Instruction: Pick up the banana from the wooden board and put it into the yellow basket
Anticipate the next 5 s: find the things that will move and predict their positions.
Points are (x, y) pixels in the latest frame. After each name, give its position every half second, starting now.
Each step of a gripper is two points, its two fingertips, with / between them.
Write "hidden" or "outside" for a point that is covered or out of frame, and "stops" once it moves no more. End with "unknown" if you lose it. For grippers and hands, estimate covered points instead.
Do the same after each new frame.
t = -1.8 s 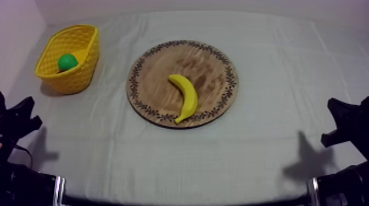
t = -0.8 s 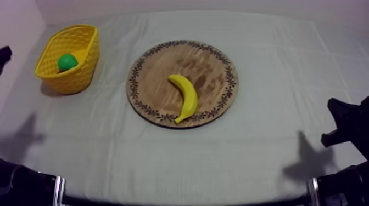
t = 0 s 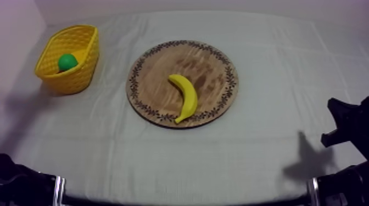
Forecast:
yellow banana: (187, 97) (187, 97) (187, 97) (187, 97) (187, 97) (187, 97) (187, 97) (187, 97) (186, 96) (149, 70) (103, 38)
robot's left gripper: outside outside (142, 1)/(142, 1) (142, 36)/(178, 35) (140, 51)/(181, 51) (153, 80)/(190, 82) (164, 83)/(197, 85) (169, 89)/(199, 90) (177, 88)/(191, 89) (163, 63)/(176, 64) (108, 34)/(123, 33)

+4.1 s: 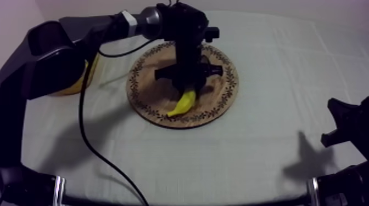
yellow banana: (186, 96) (140, 64) (94, 32) (61, 15) (56, 36) (58, 52) (64, 60) (70, 66) stops
green toy fruit: hidden hidden hidden (68, 63) (68, 63) (68, 63) (71, 58) (76, 52) stops
robot's left gripper: (177, 86)/(191, 87) (156, 57)/(170, 57) (94, 20)/(108, 19) (57, 3)/(69, 1) (56, 34)/(67, 32) (60, 51)/(71, 50) (50, 46)/(75, 42) (44, 42)/(70, 37) (38, 24)/(45, 22) (14, 19)/(15, 19) (1, 51)/(1, 51)

